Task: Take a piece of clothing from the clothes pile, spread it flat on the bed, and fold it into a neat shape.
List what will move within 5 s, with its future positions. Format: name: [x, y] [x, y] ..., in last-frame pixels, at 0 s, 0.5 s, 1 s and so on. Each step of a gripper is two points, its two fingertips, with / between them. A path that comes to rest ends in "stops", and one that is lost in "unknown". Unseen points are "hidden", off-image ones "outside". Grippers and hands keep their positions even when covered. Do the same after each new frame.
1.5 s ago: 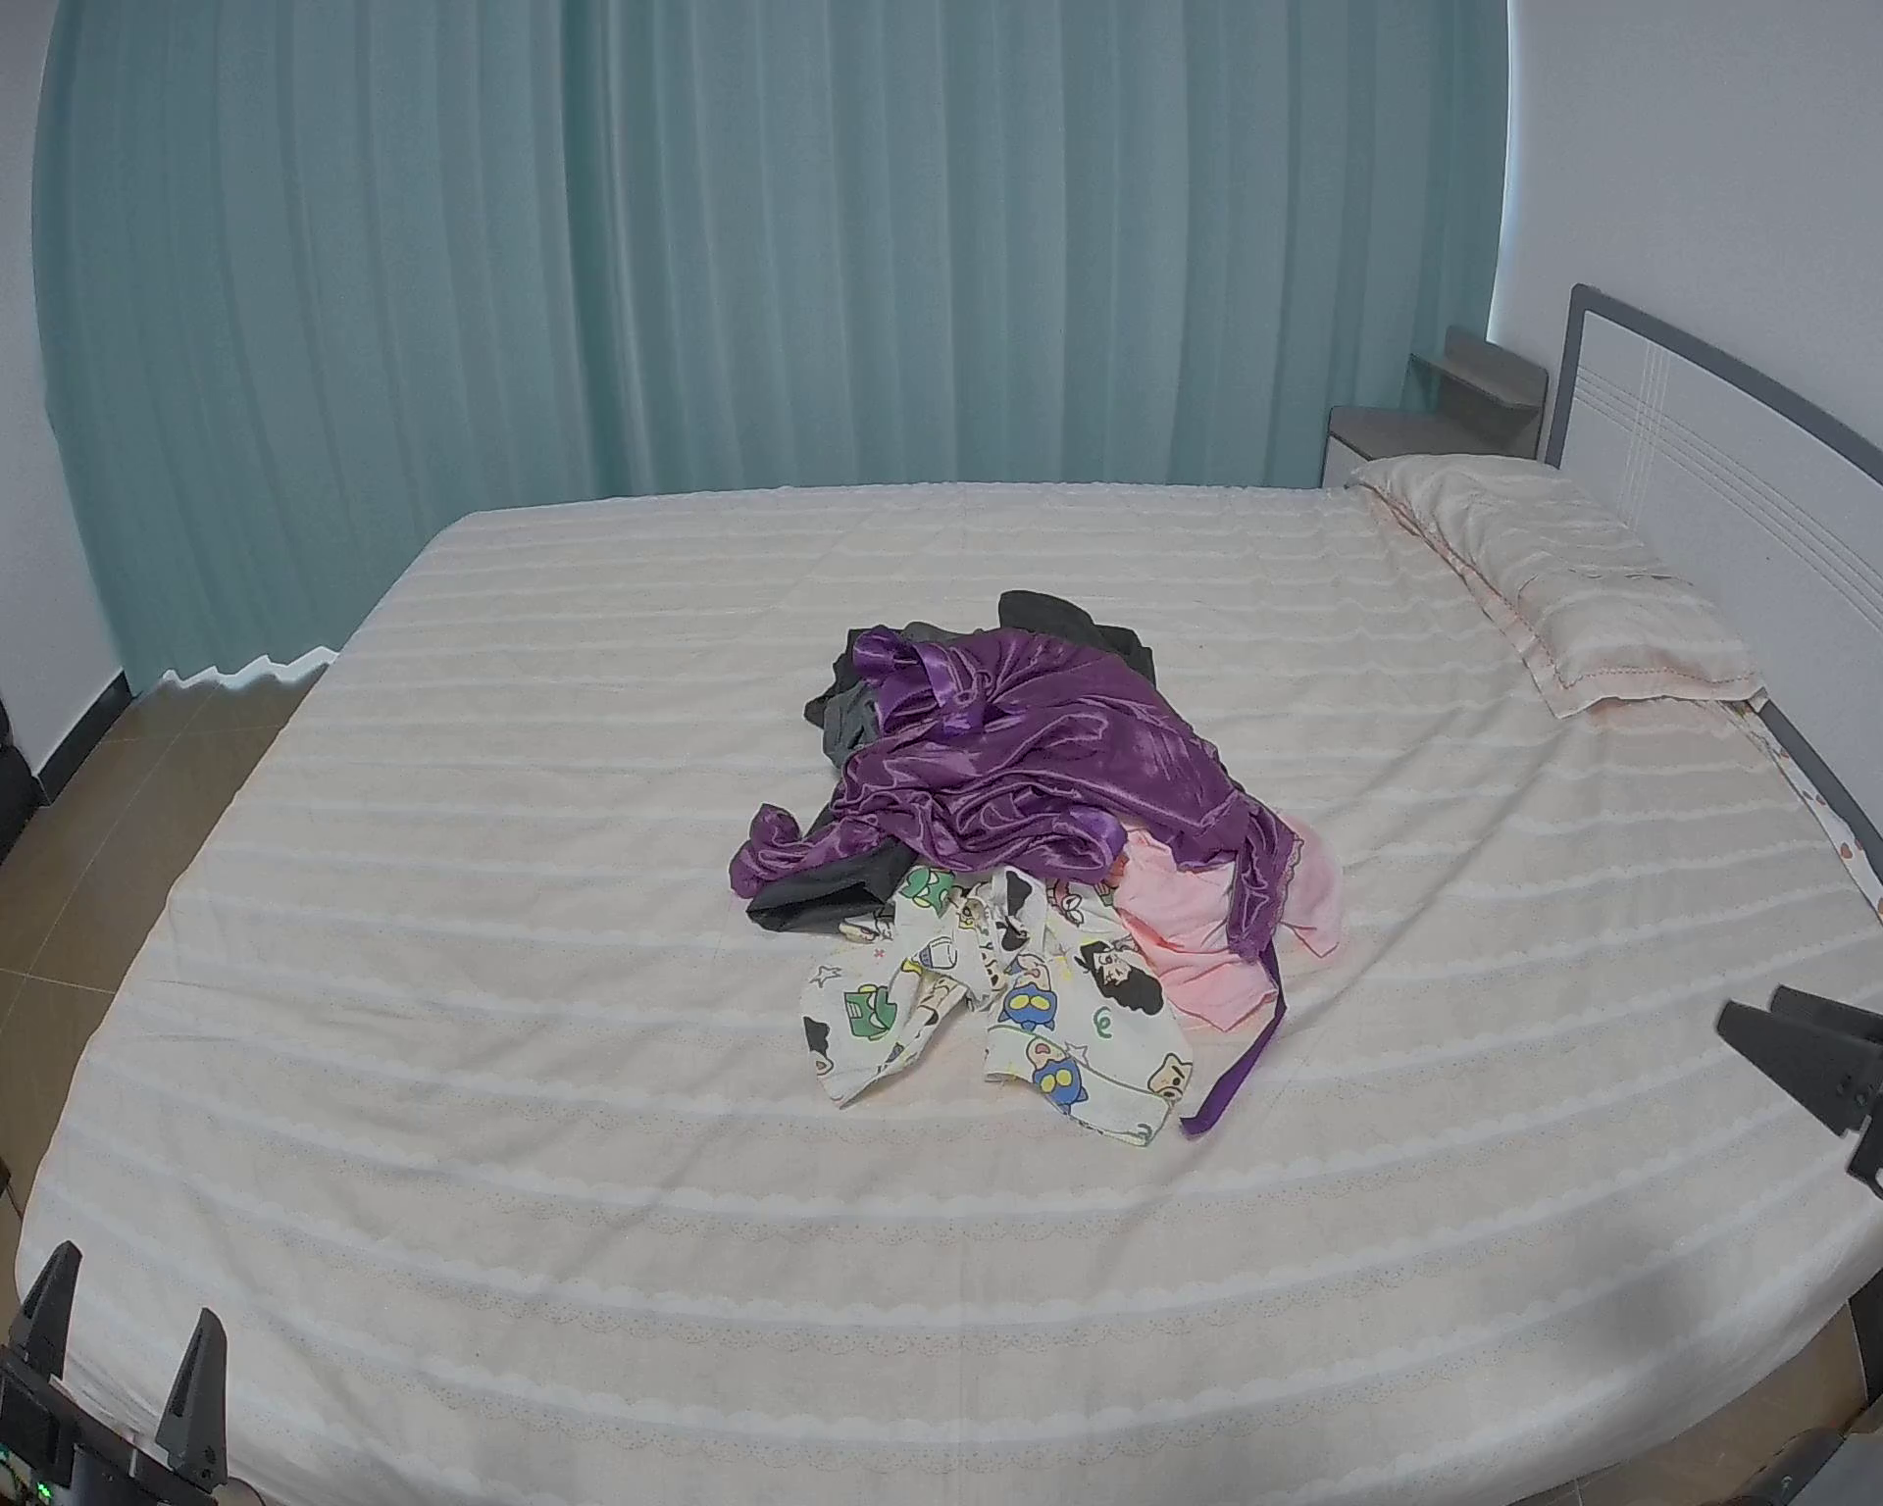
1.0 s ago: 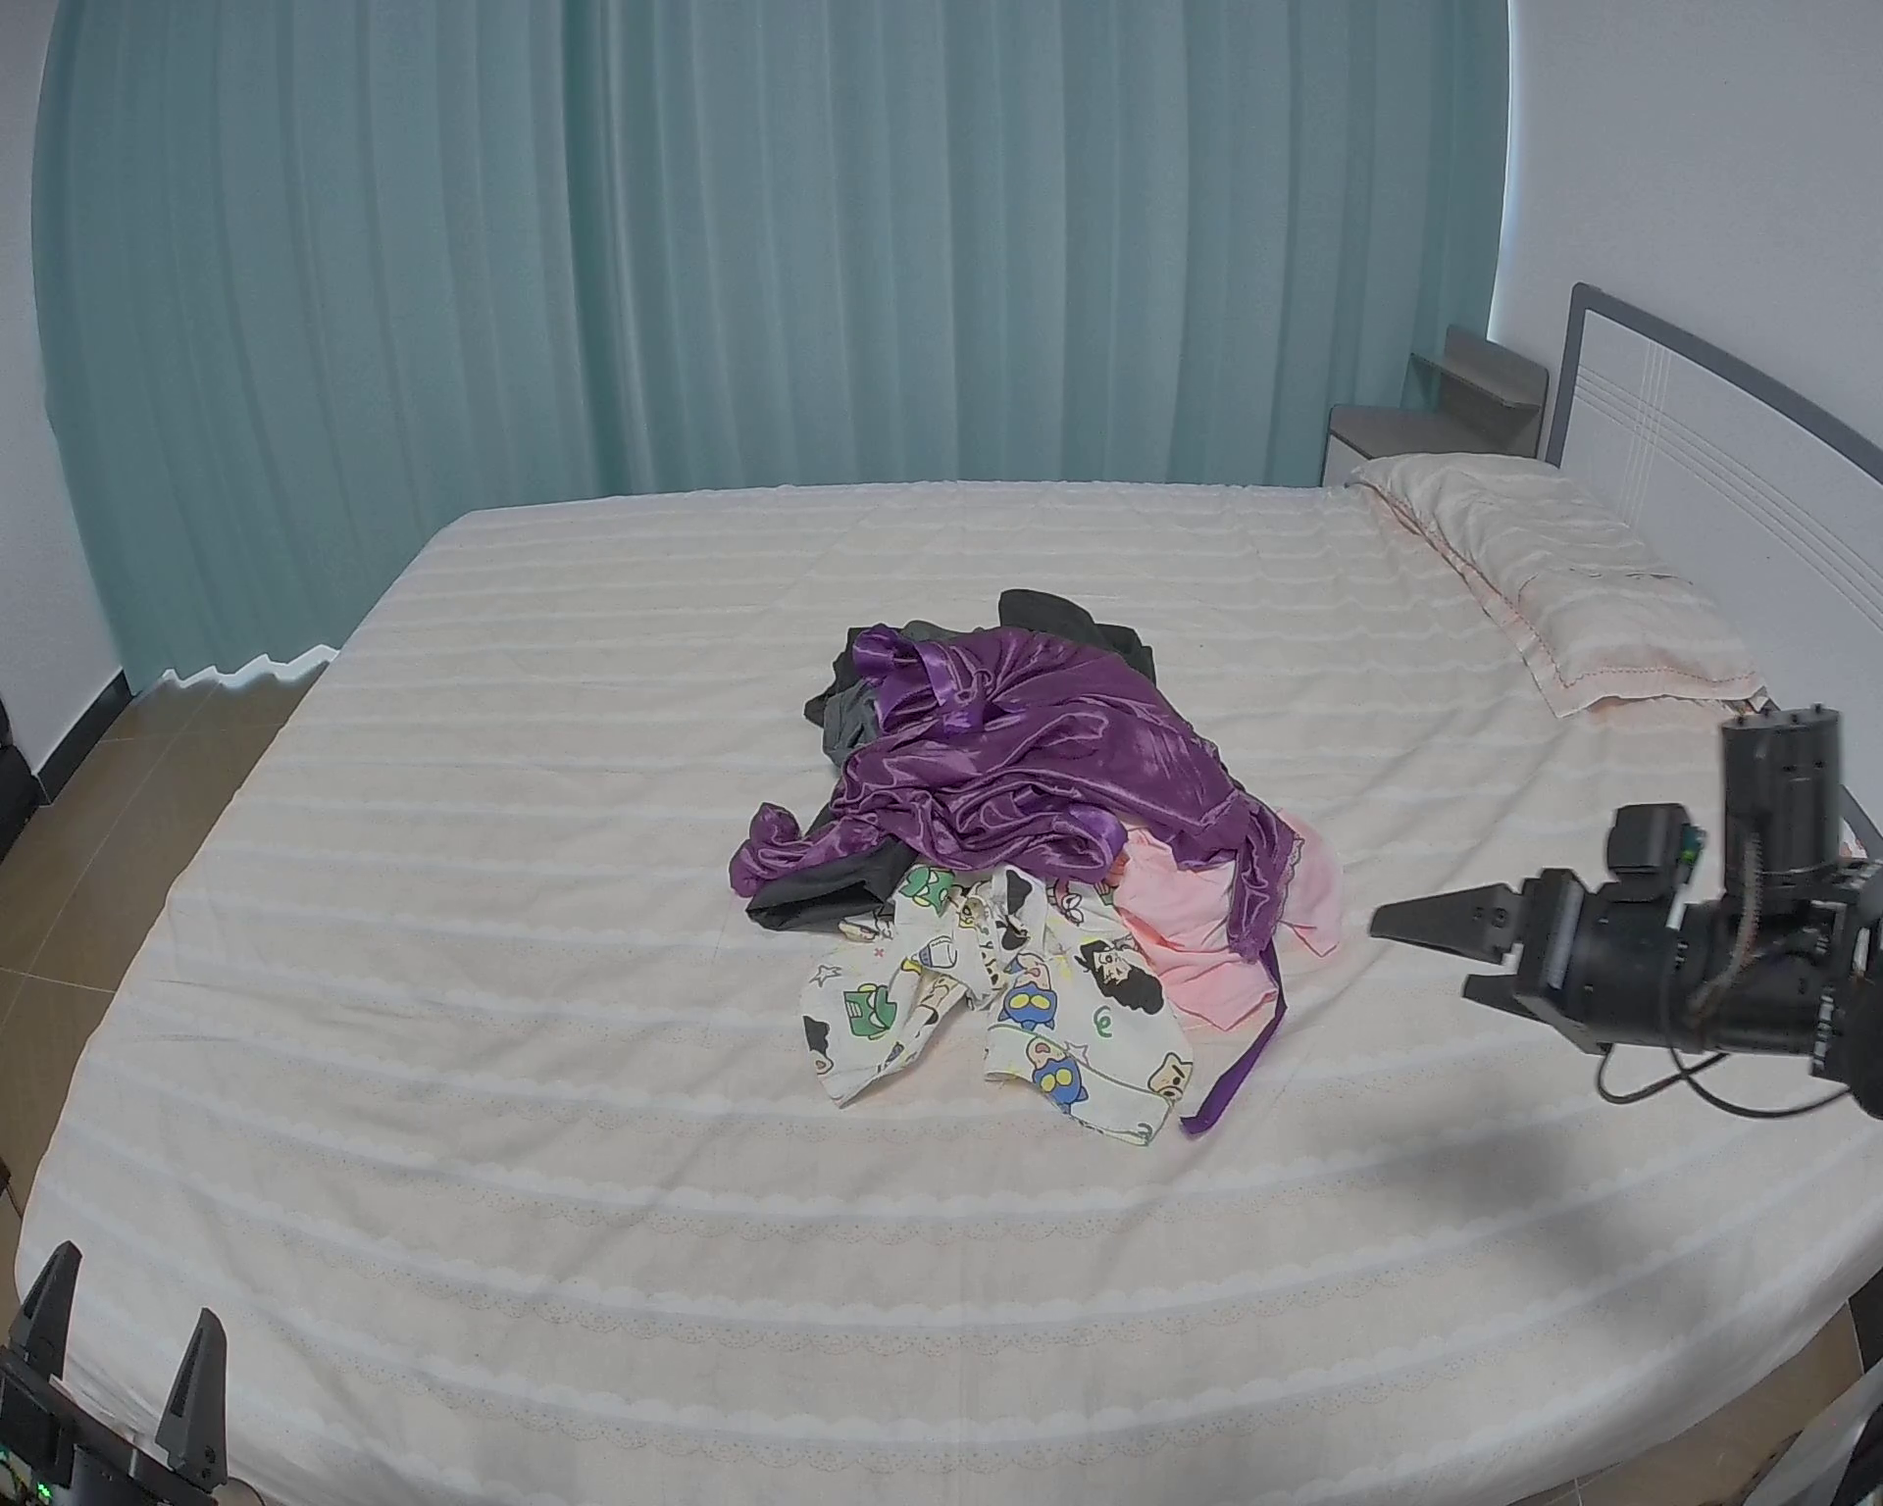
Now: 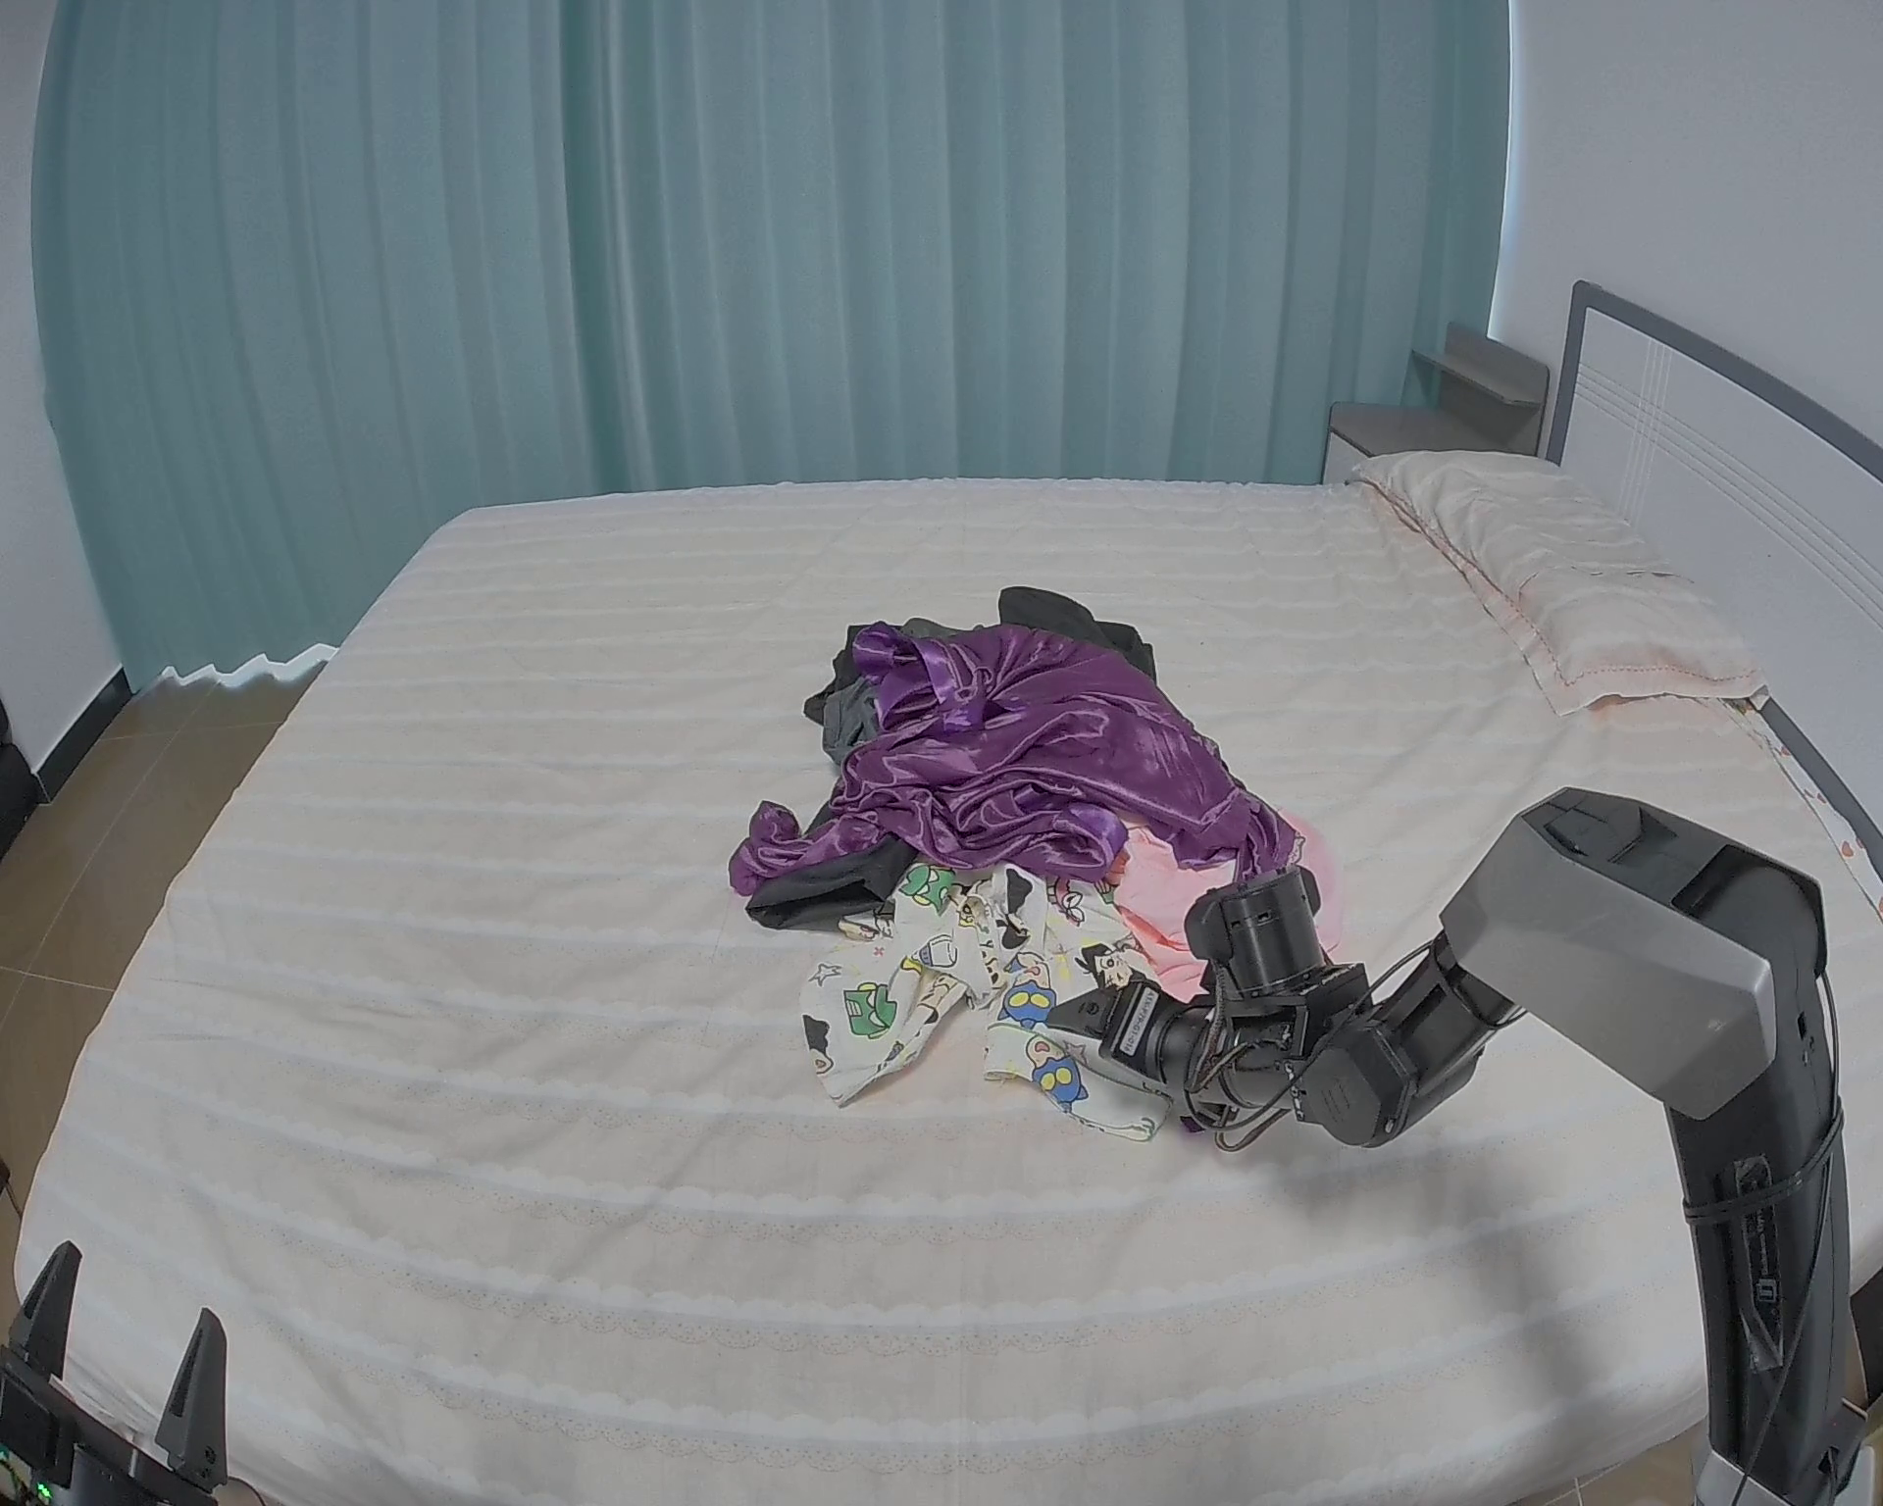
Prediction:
white cartoon-print pajama shirt: [1006, 976] [1006, 976] [1006, 976] [1006, 976] [1006, 976] [1021, 982] [1053, 988] [1089, 1015] [1103, 1016] [1111, 1010] [1122, 992]
robot's left gripper: [80, 1251]/[211, 1315] [80, 1251]/[211, 1315] [80, 1251]/[211, 1315] [80, 1251]/[211, 1315] [80, 1251]/[211, 1316] [80, 1251]/[212, 1316] [88, 1247]/[225, 1327] [138, 1124]/[281, 1284] [431, 1033]/[571, 1170] [718, 1034]/[868, 1124] [879, 1073]/[1023, 1123]
robot's right gripper: [1049, 1015]/[1151, 1073] [1037, 1035]/[1151, 1076] [1102, 1014]/[1215, 1056] [1018, 1017]/[1124, 1051] [1074, 1042]/[1080, 1044] [1131, 1067]/[1138, 1070] [1213, 1067]/[1219, 1068] [1280, 1007]/[1284, 1008] [1286, 904]/[1289, 906] [1275, 845]/[1277, 847] [1268, 779]/[1270, 782]

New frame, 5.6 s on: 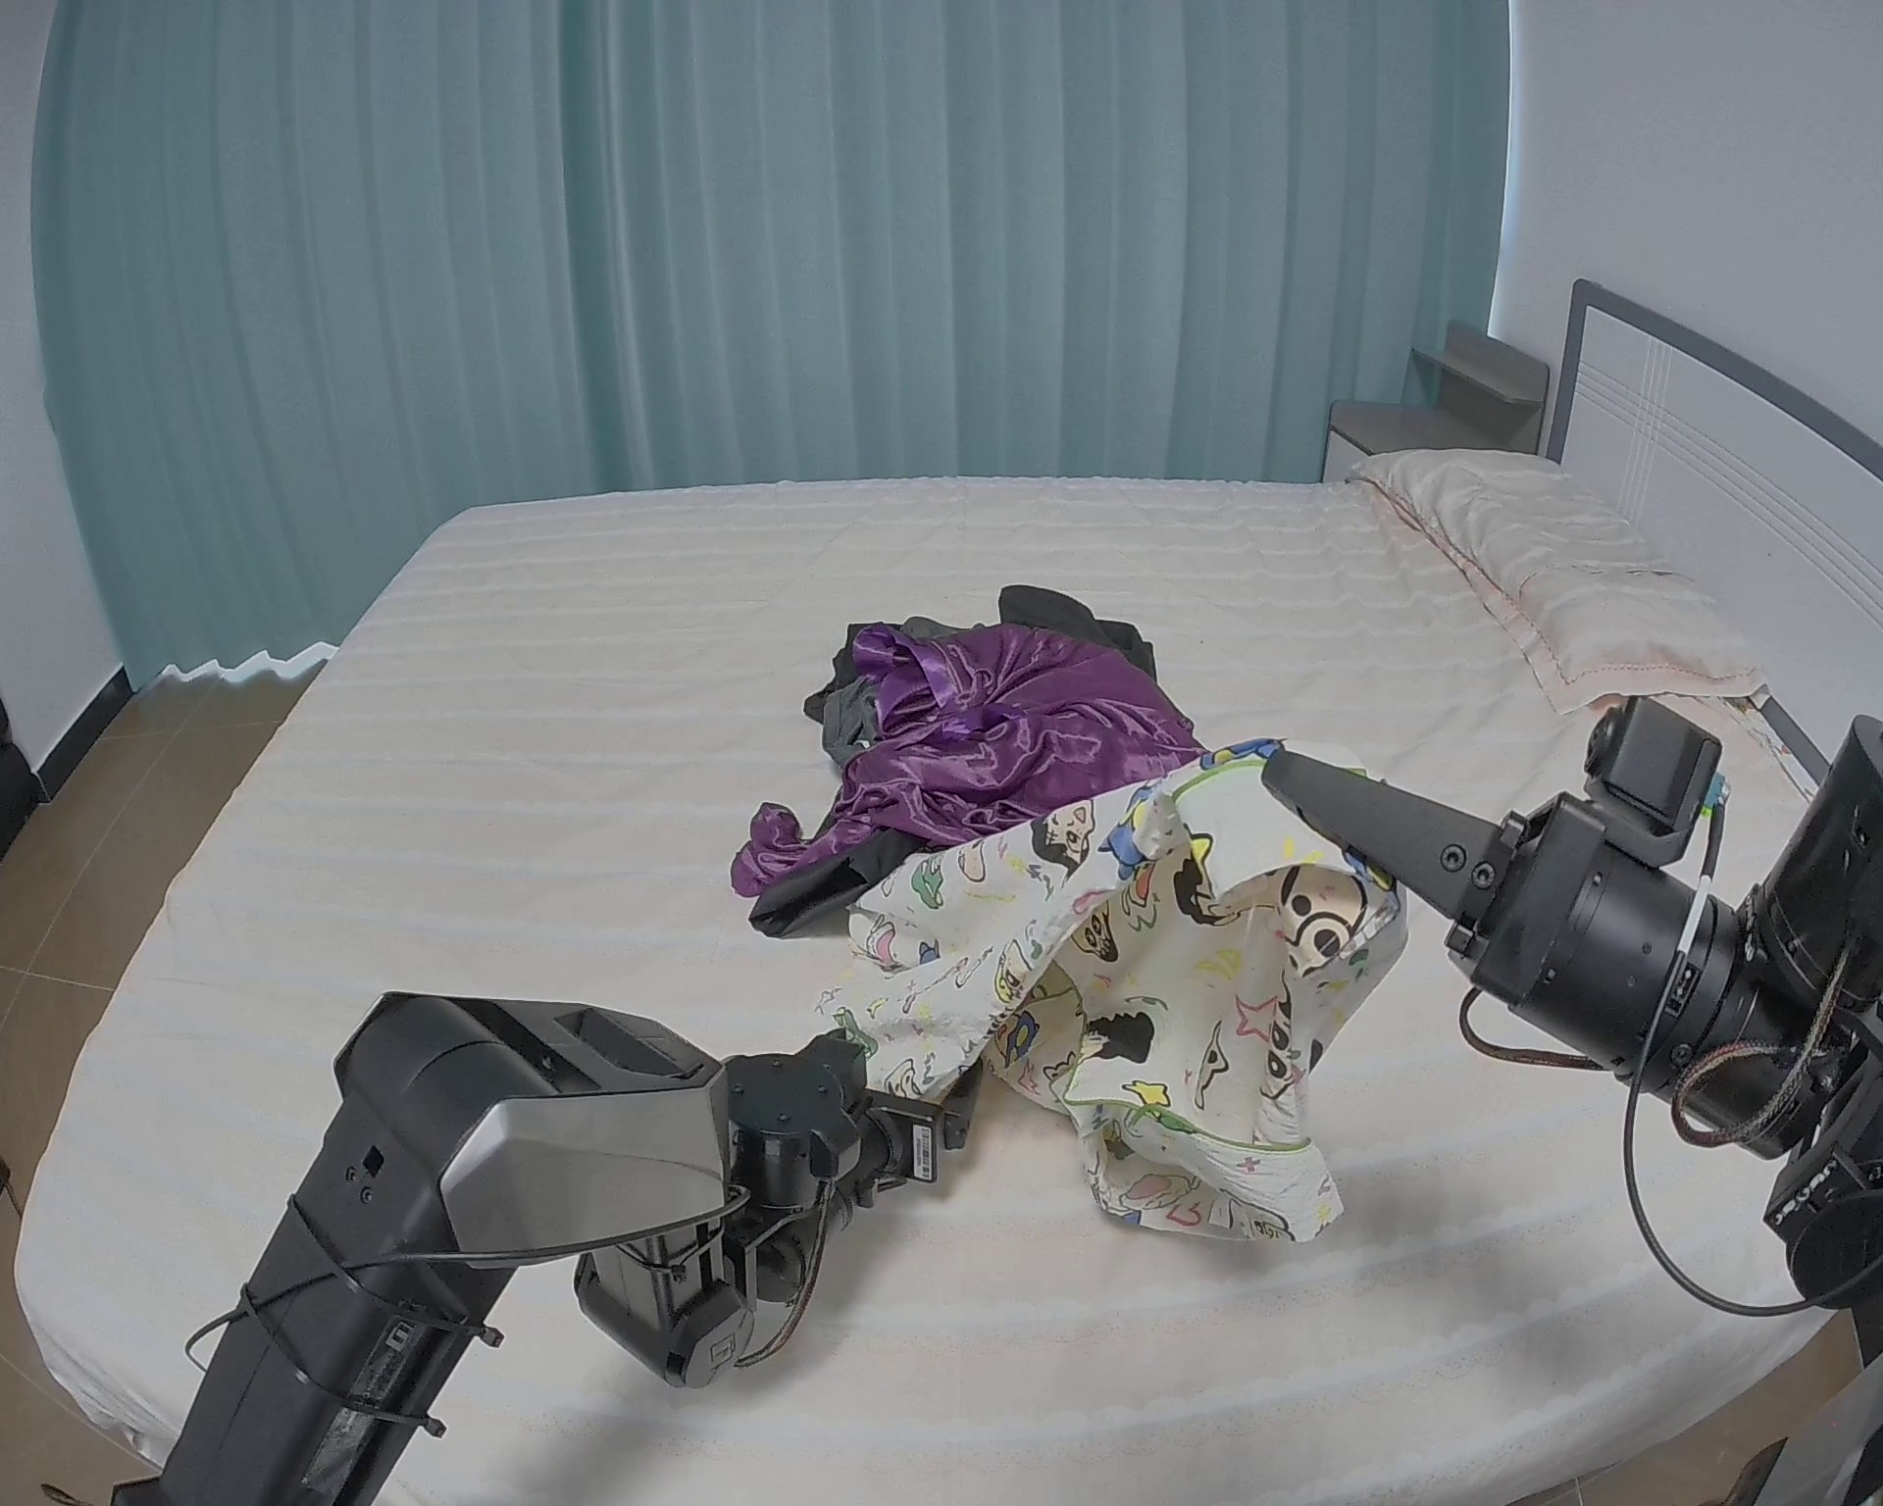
white cartoon-print pajama shirt: [1127, 982] [1152, 989] [1164, 979] [1115, 846] [1086, 994] [1095, 1077] [1095, 1068] [1100, 1056] [1106, 1044] stops
robot's left gripper: [847, 1044]/[955, 1064] [843, 1029]/[849, 1029] [728, 852]/[735, 852] [609, 613]/[617, 611] [677, 783]/[683, 780] [755, 906]/[762, 904] [747, 890]/[754, 888] [739, 909]/[746, 907] [717, 909]/[724, 907] [702, 899]/[709, 897] [690, 903]/[697, 901]
robot's right gripper: [1282, 760]/[1284, 763] [1338, 771]/[1340, 774] [1451, 753]/[1455, 757] [1530, 529]/[1532, 535] [1409, 820]/[1412, 826] [1341, 908]/[1343, 913] [1411, 851]/[1412, 857] [1433, 835]/[1433, 841] [1425, 848]/[1425, 854] stops

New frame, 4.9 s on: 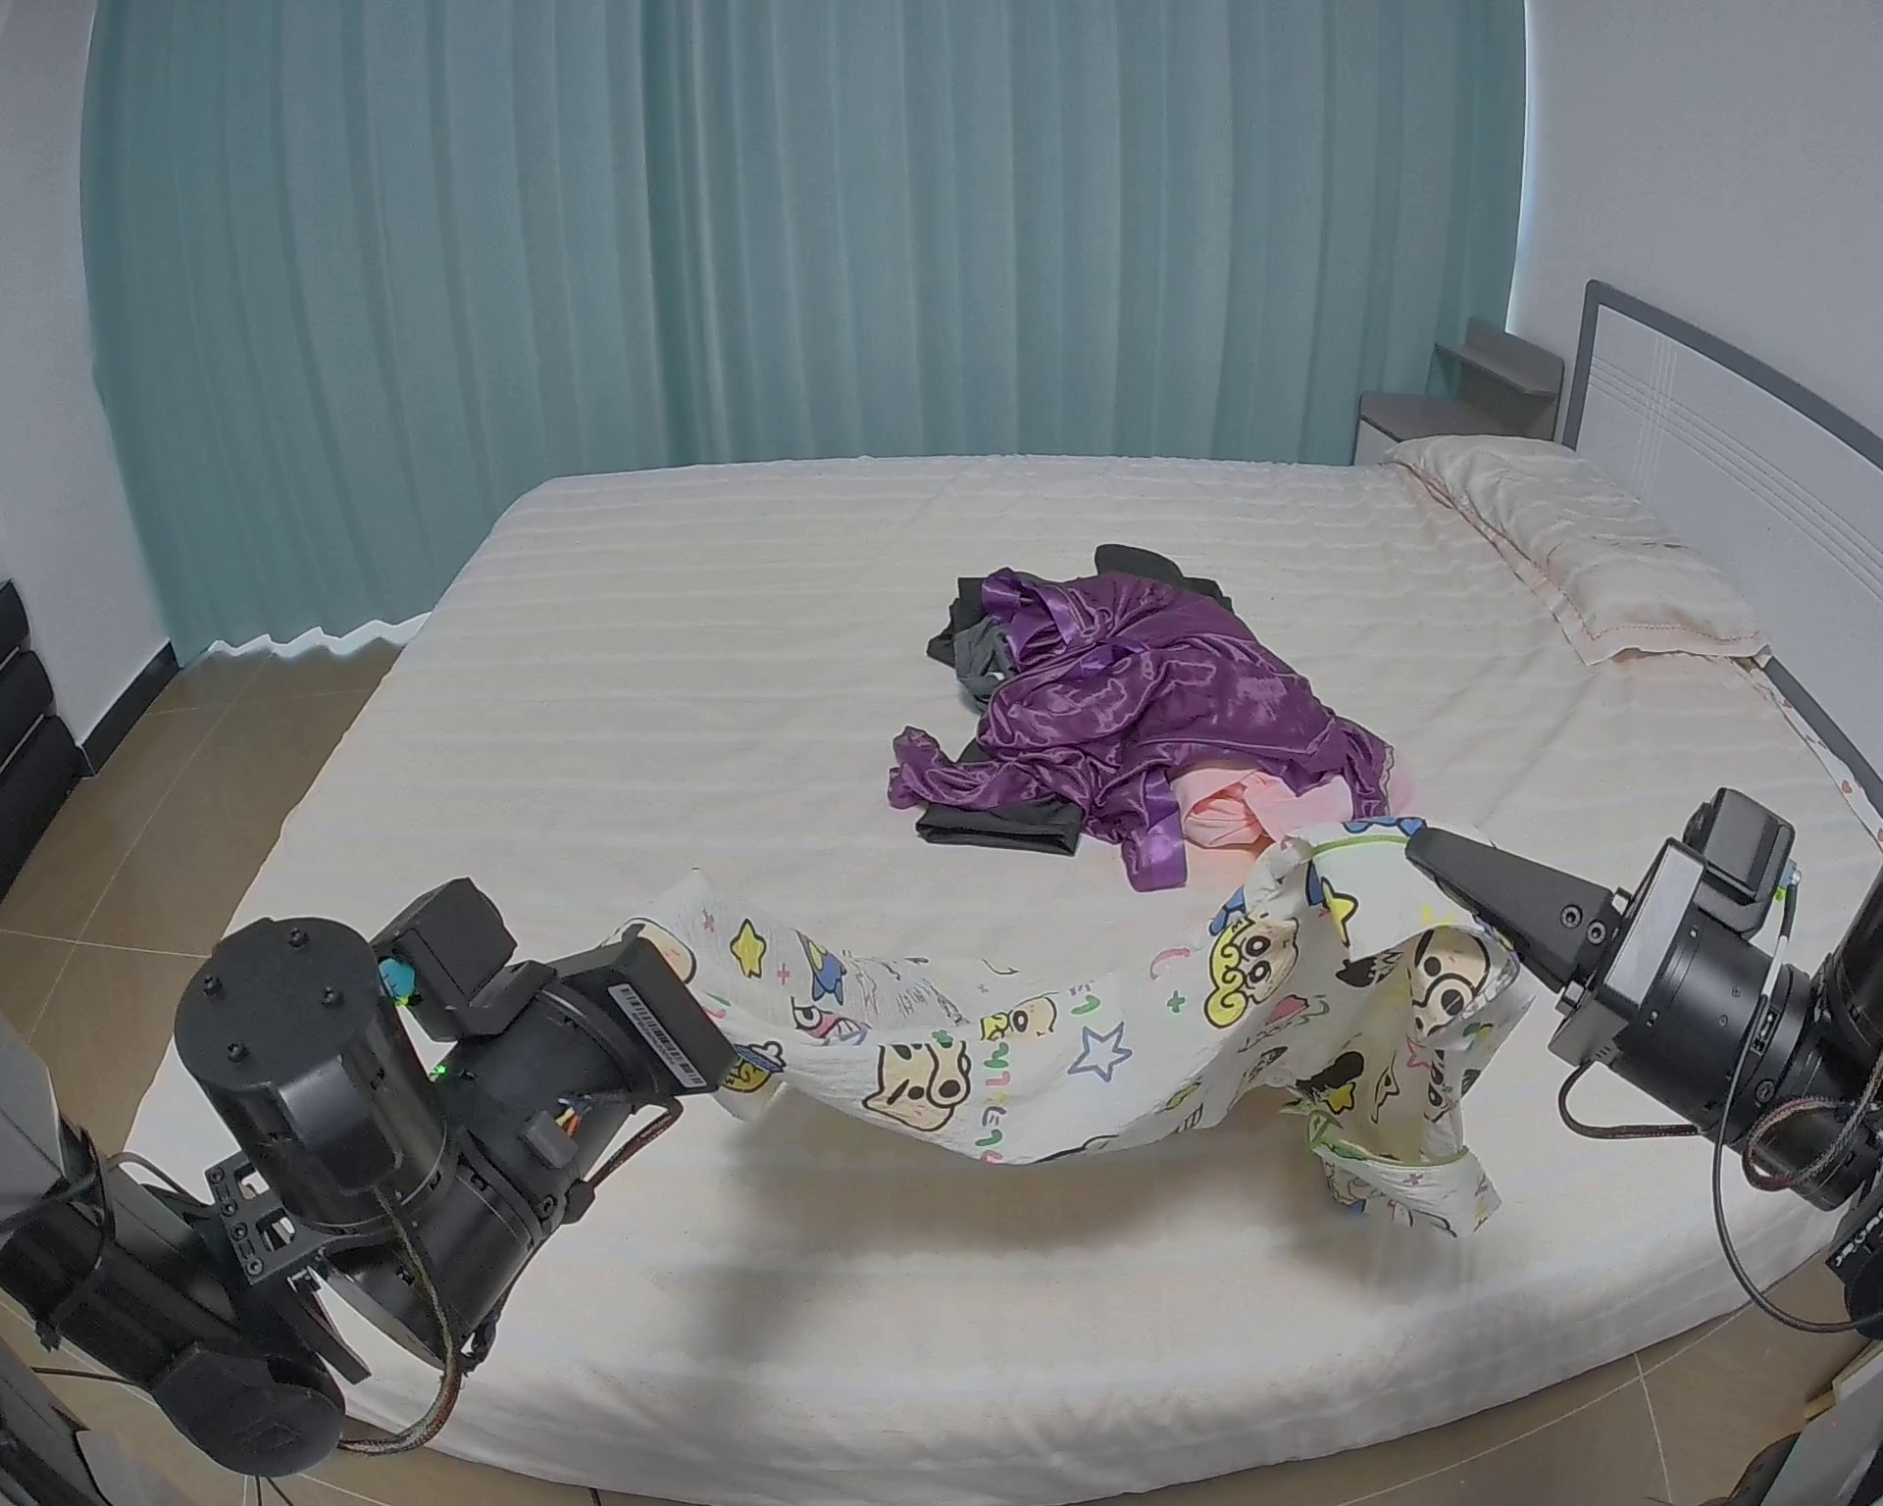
white cartoon-print pajama shirt: [1112, 1032] [1118, 1053] [1124, 1050] [1148, 997] [1192, 985] [1206, 1094] [1145, 1081] [1084, 1067] [1043, 1079] [1031, 1128] [1021, 1169]
robot's left gripper: [691, 901]/[698, 899] [690, 905]/[697, 903] [679, 891]/[686, 888] [641, 871]/[647, 869] [557, 805]/[563, 802] [529, 822]/[536, 820] [562, 804]/[569, 801] [625, 749]/[631, 747] [674, 819]/[680, 817] [703, 880]/[709, 879] [632, 926]/[740, 881]
robot's right gripper: [1420, 841]/[1421, 847] [1403, 853]/[1404, 859] [1427, 818]/[1428, 824] [1521, 729]/[1519, 736] [1808, 648]/[1798, 653] [1753, 595]/[1747, 601] [1524, 603]/[1524, 609] [1436, 601]/[1439, 607] [1351, 654]/[1354, 658] [1279, 759]/[1286, 767] [1236, 743]/[1297, 822]

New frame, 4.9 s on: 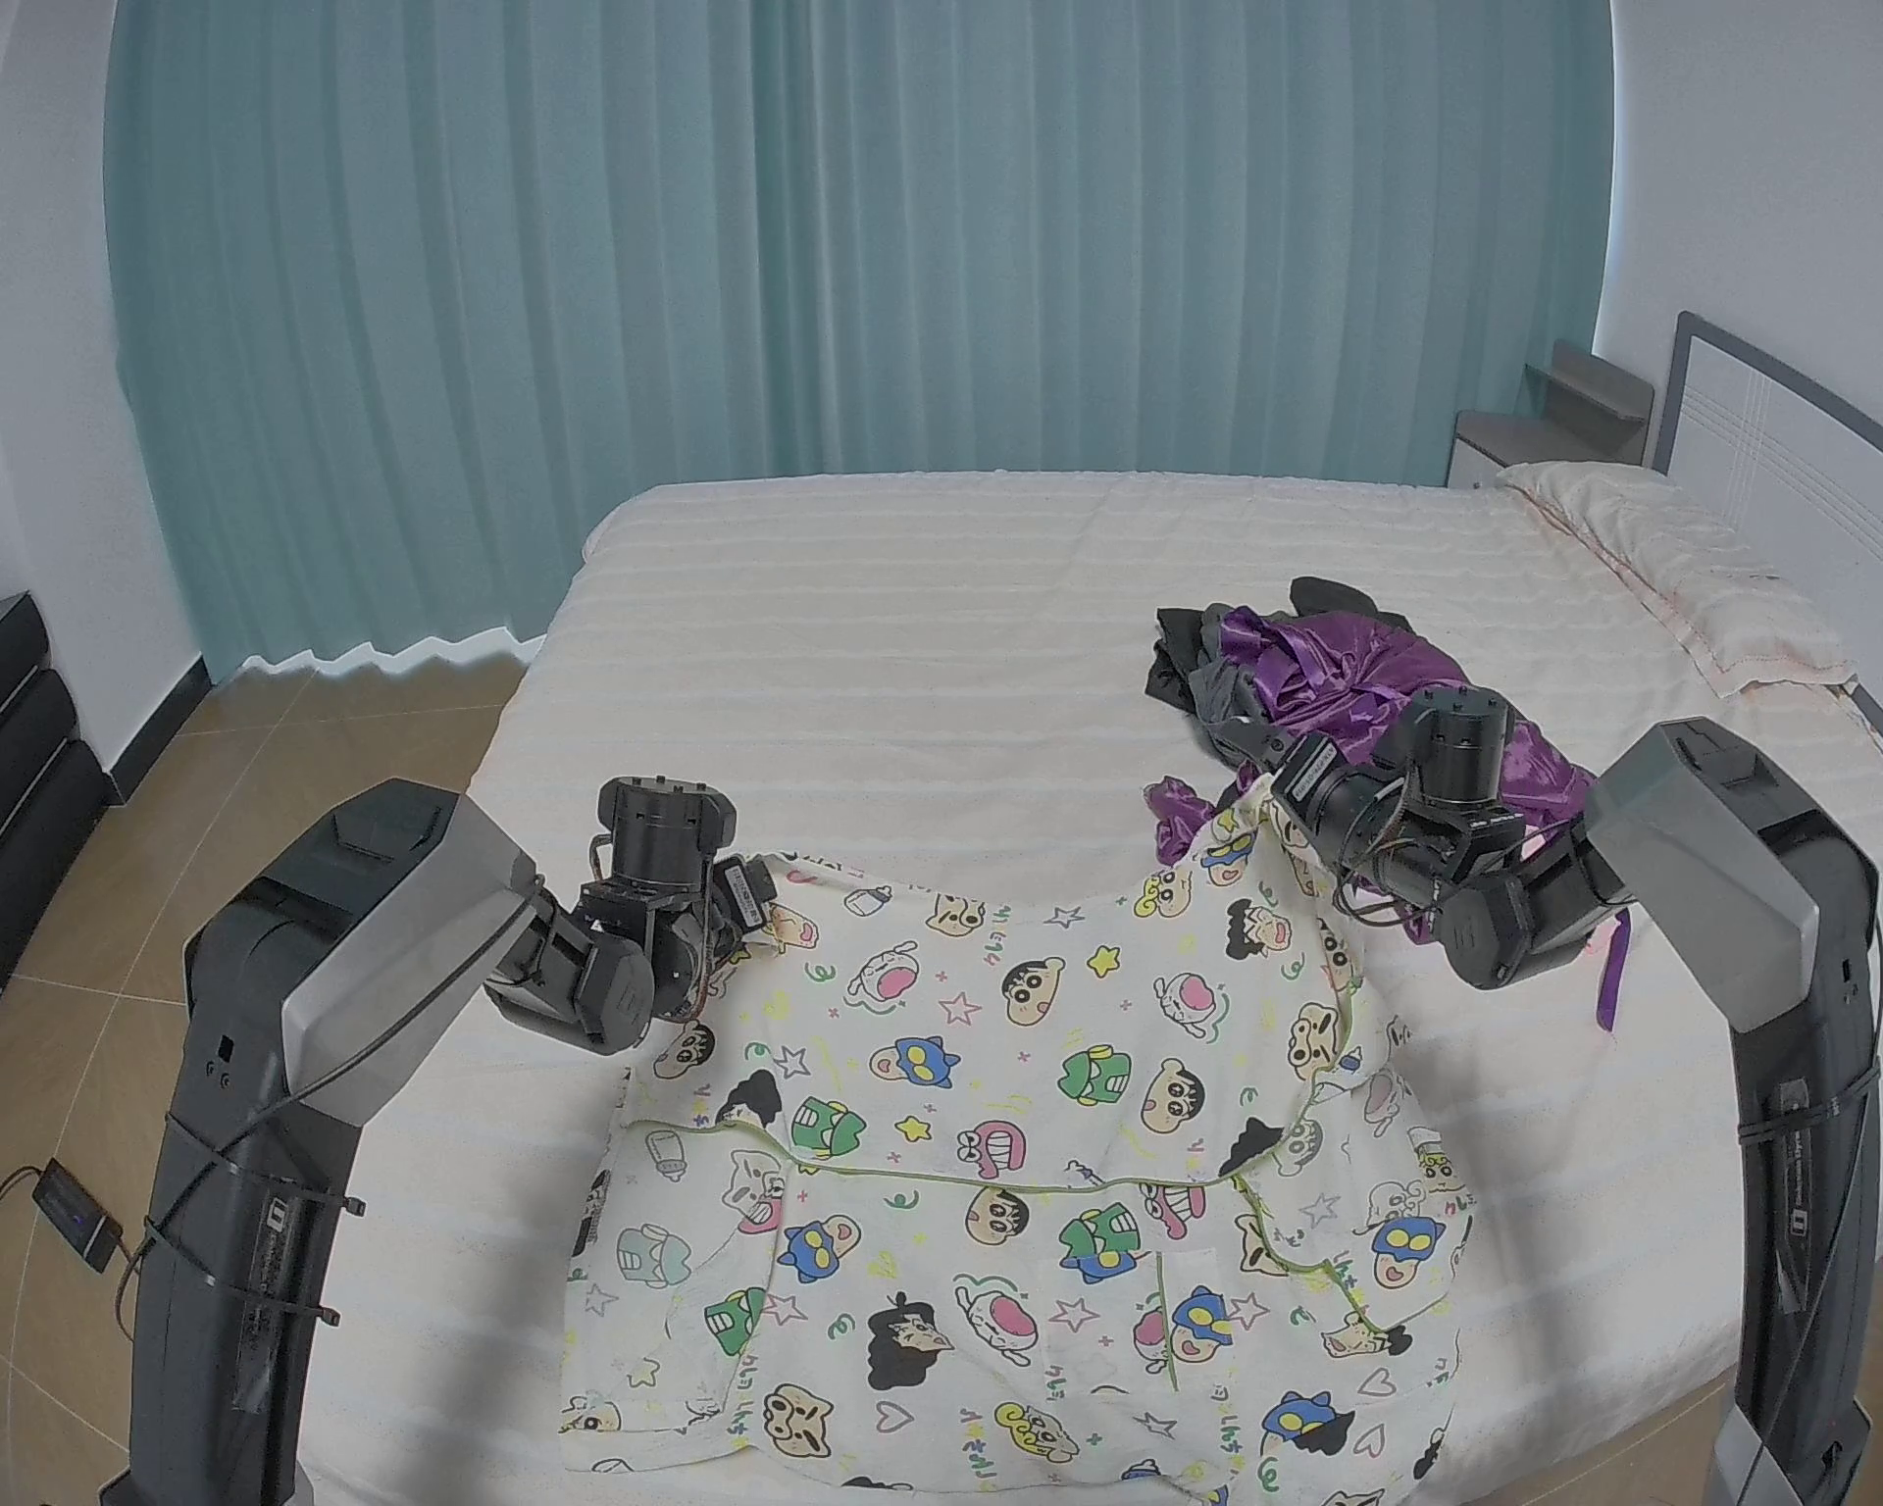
robot's left gripper: [641, 921]/[750, 877] [590, 927]/[693, 880] [562, 924]/[662, 868] [567, 1033]/[661, 946] [633, 1065]/[727, 962] [641, 1089]/[737, 991] [641, 1093]/[738, 995] [654, 1125]/[756, 1035] [647, 1213]/[761, 1137] [636, 1330]/[752, 1255] [668, 1341]/[788, 1264]
robot's right gripper: [1233, 730]/[1292, 808] [1267, 775]/[1325, 853] [1321, 849]/[1383, 925] [1405, 990]/[1461, 1038] [1396, 1087]/[1456, 1102] [1371, 1132]/[1430, 1146] [1420, 1129]/[1423, 1130] [1491, 1097]/[1493, 1098] [1474, 1072]/[1527, 1095] [1483, 1048]/[1543, 1086] [1477, 1070]/[1530, 1114]

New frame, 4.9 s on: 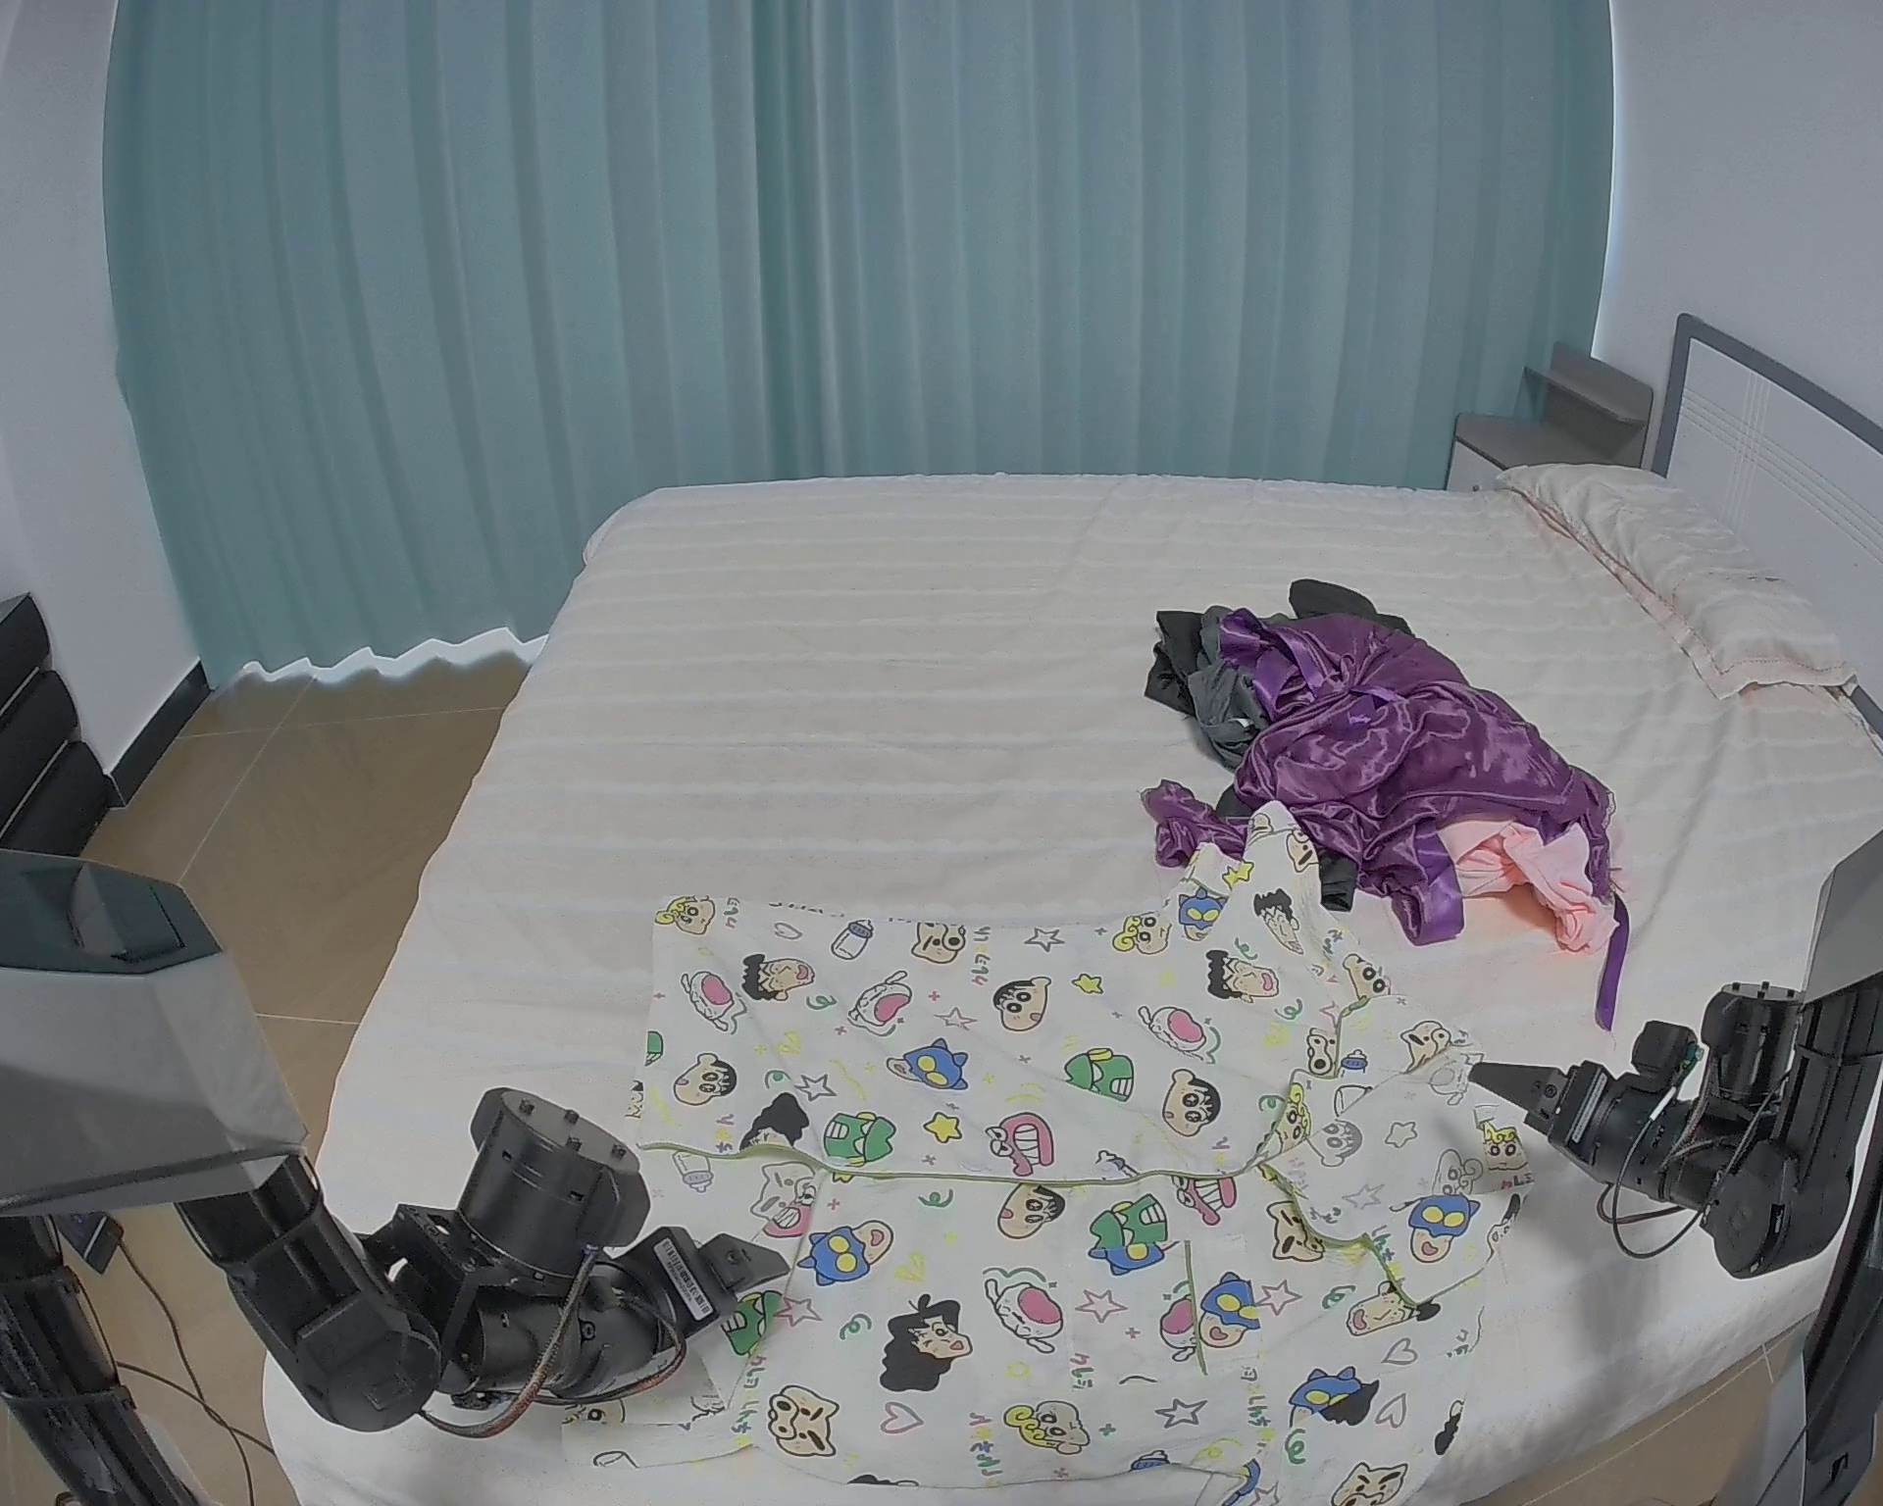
white cartoon-print pajama shirt: [1045, 1176] [1045, 1176] [1045, 1176] [1044, 1176] [1043, 1176] [1042, 1176] [1042, 1165] [1043, 1137] [1044, 1109] [1045, 1094] [1045, 1083]
robot's left gripper: [662, 1344]/[781, 1268] [672, 1349]/[797, 1279] [698, 1310]/[713, 1302] [649, 1239]/[653, 1236] [626, 1174]/[630, 1172] [612, 1150]/[616, 1148] [546, 1170]/[648, 1103] [529, 1257]/[628, 1177] [540, 1332]/[648, 1265] [568, 1305]/[678, 1233] [599, 1289]/[688, 1238]
robot's right gripper: [1477, 1070]/[1530, 1115] [1479, 1070]/[1533, 1115] [1486, 1061]/[1536, 1108] [1488, 1057]/[1538, 1105] [1488, 1059]/[1538, 1107] [1488, 1058]/[1538, 1106] [1491, 1059]/[1541, 1107] [1479, 1085]/[1532, 1128] [1461, 1123]/[1517, 1166] [1454, 1129]/[1511, 1171] [1430, 1148]/[1490, 1185]

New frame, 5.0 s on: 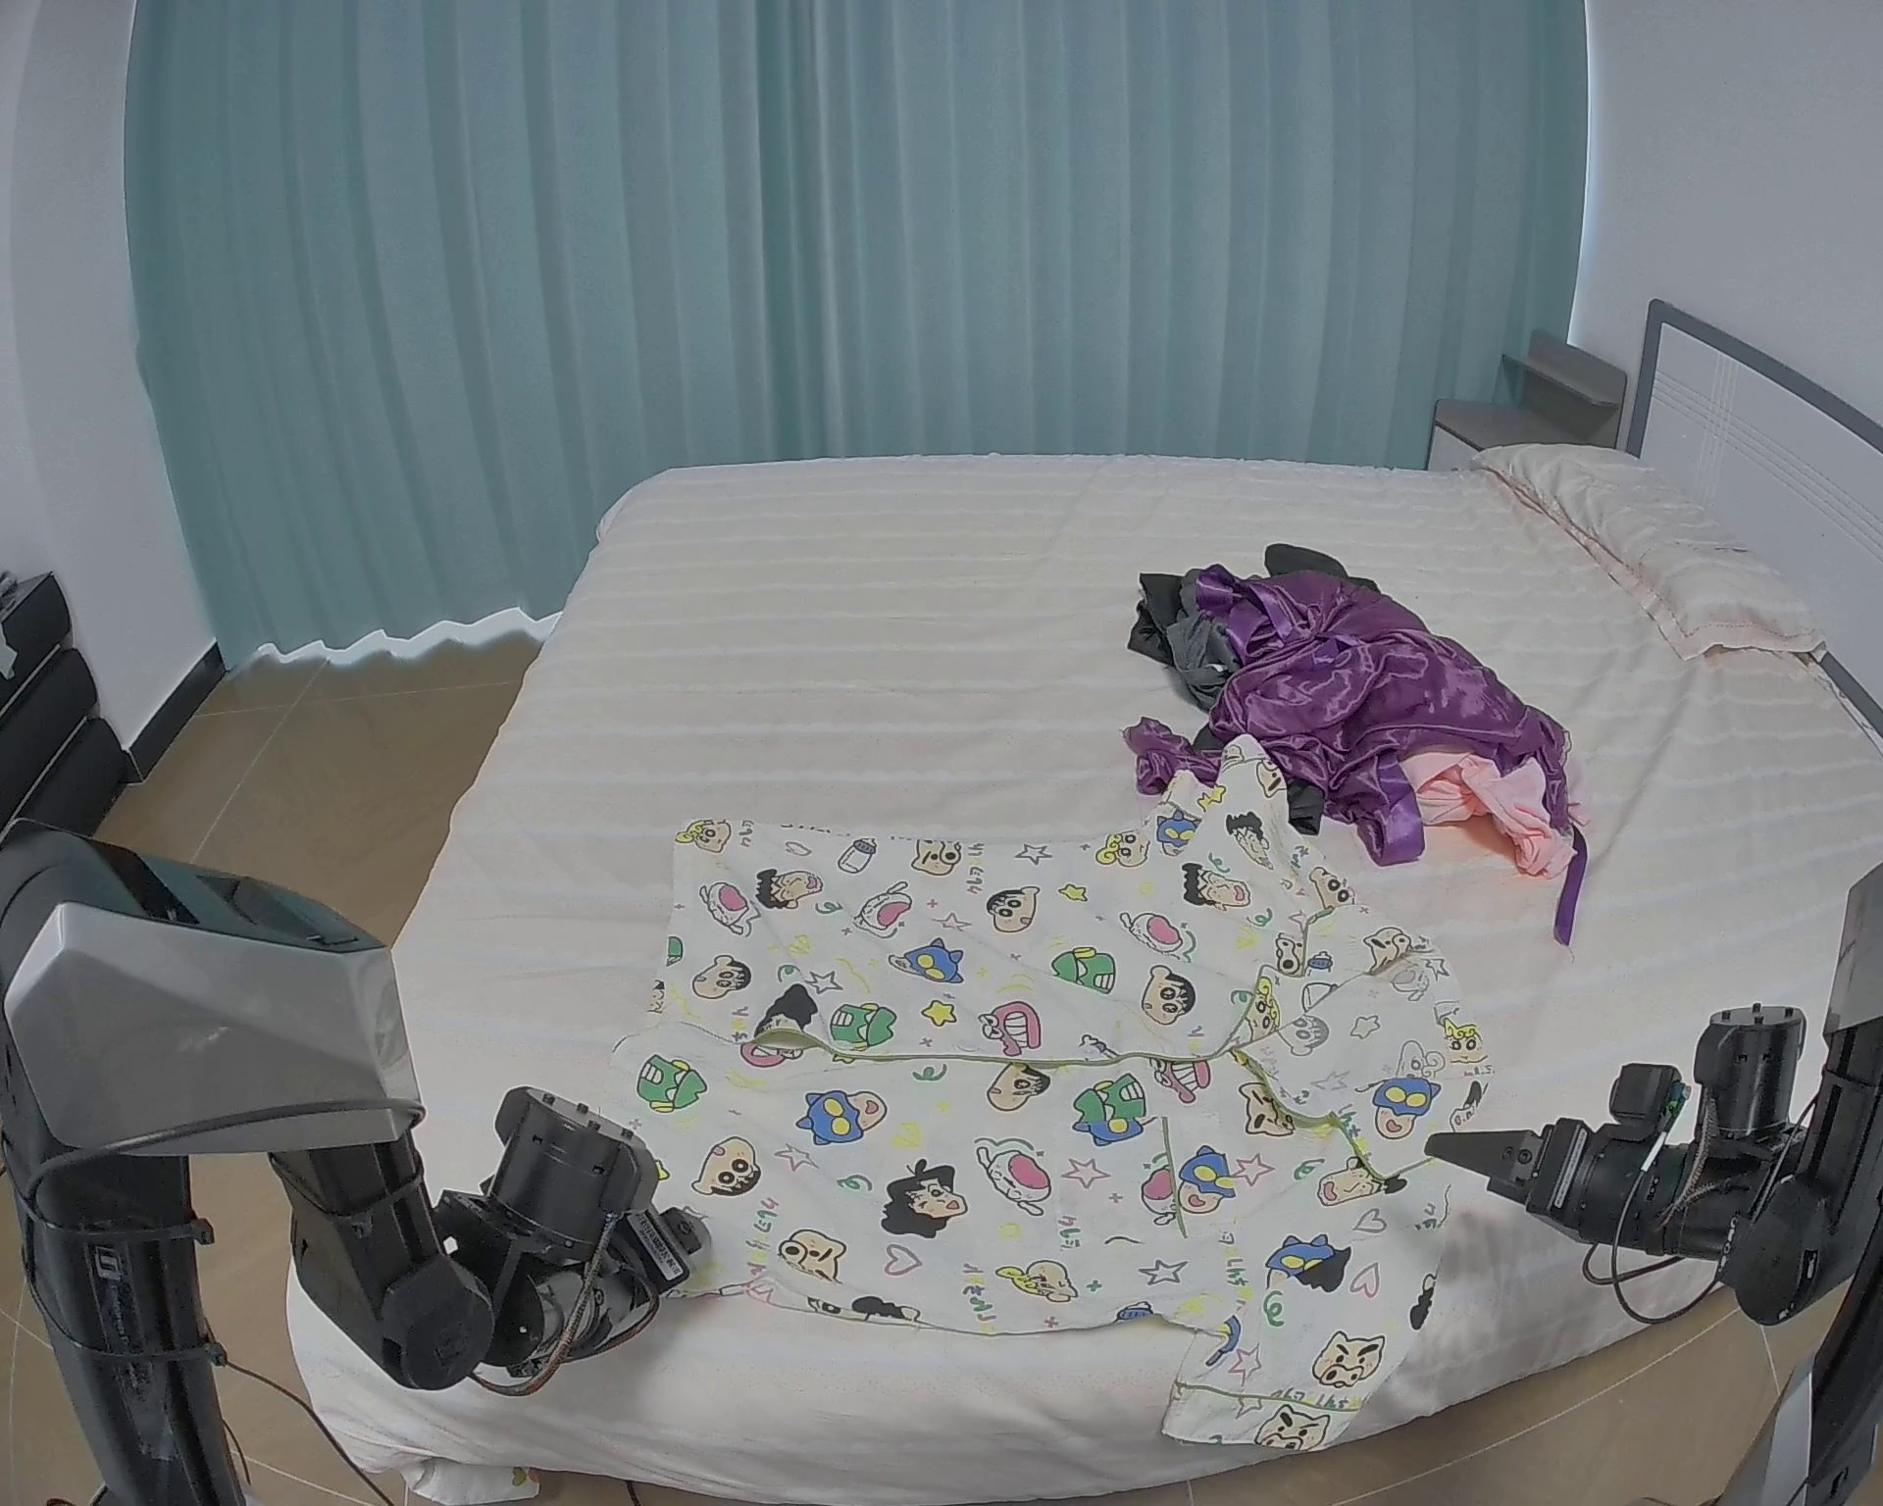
robot's left gripper: [599, 1289]/[688, 1238] [610, 1244]/[615, 1241] [598, 1241]/[603, 1237] [604, 1244]/[610, 1240] [617, 1236]/[622, 1233] [618, 1240]/[623, 1236] [616, 1242]/[621, 1239] [615, 1244]/[620, 1240] [620, 1251]/[626, 1248] [604, 1323]/[610, 1322] [586, 1364]/[592, 1362]
robot's right gripper: [1430, 1148]/[1490, 1185] [1386, 1199]/[1461, 1222] [1351, 1224]/[1426, 1242] [1398, 1146]/[1402, 1148] [1376, 1086]/[1454, 1118] [1444, 1161]/[1514, 1198] [1336, 1331]/[1432, 1323] [1336, 1340]/[1384, 1332] [1390, 1376]/[1395, 1375] [1427, 1408]/[1433, 1407] [1412, 1444]/[1466, 1426]

